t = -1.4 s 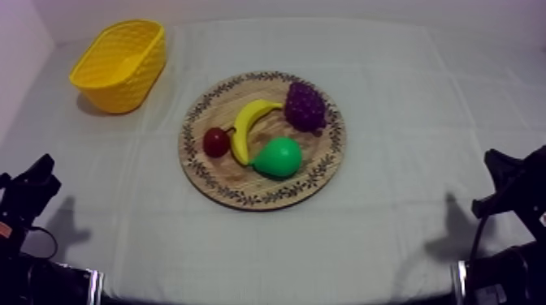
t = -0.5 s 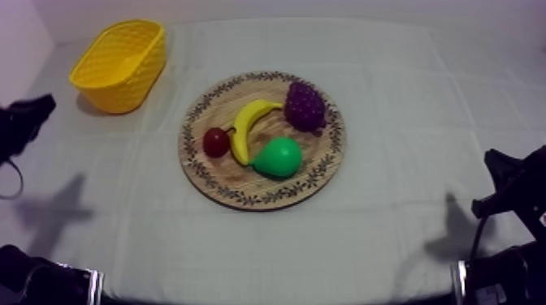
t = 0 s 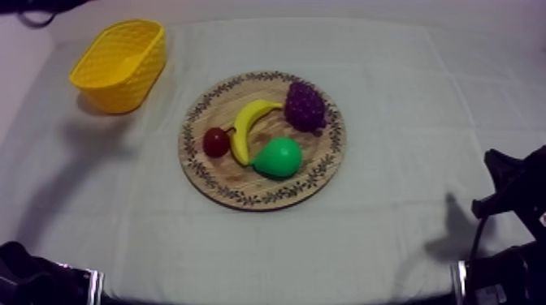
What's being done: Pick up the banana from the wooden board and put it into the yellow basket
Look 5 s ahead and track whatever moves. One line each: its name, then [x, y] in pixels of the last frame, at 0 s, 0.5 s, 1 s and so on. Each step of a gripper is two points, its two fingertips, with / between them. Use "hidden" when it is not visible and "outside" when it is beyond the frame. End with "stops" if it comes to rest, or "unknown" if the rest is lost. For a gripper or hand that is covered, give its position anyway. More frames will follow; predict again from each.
robot's left gripper: outside [212, 3]/[212, 3] [231, 69]/[232, 69] [259, 86]/[261, 86] [250, 94]/[256, 95] [234, 97]/[259, 103] [223, 101]/[270, 115] [225, 114]/[269, 127] [225, 121]/[263, 132] [236, 126]/[257, 131] [241, 126]/[258, 130]

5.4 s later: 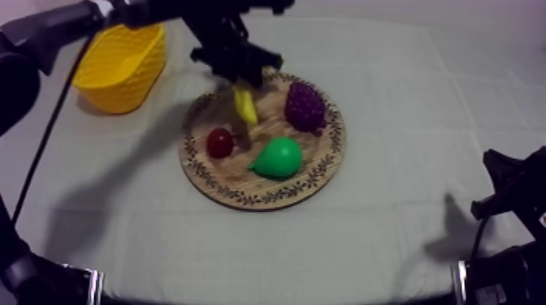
yellow banana: [247, 87] [165, 49] [105, 29] [108, 51] [114, 62] [118, 68] [121, 69] stops
robot's left gripper: [240, 81]/[258, 84] [144, 17]/[162, 15] [95, 40]/[111, 37] [107, 53]/[122, 51] [117, 68]/[131, 66] [119, 74]/[134, 72] [119, 73]/[138, 71] [116, 48]/[122, 47] [108, 23]/[109, 22] [62, 27]/[63, 27] [58, 139]/[58, 139]

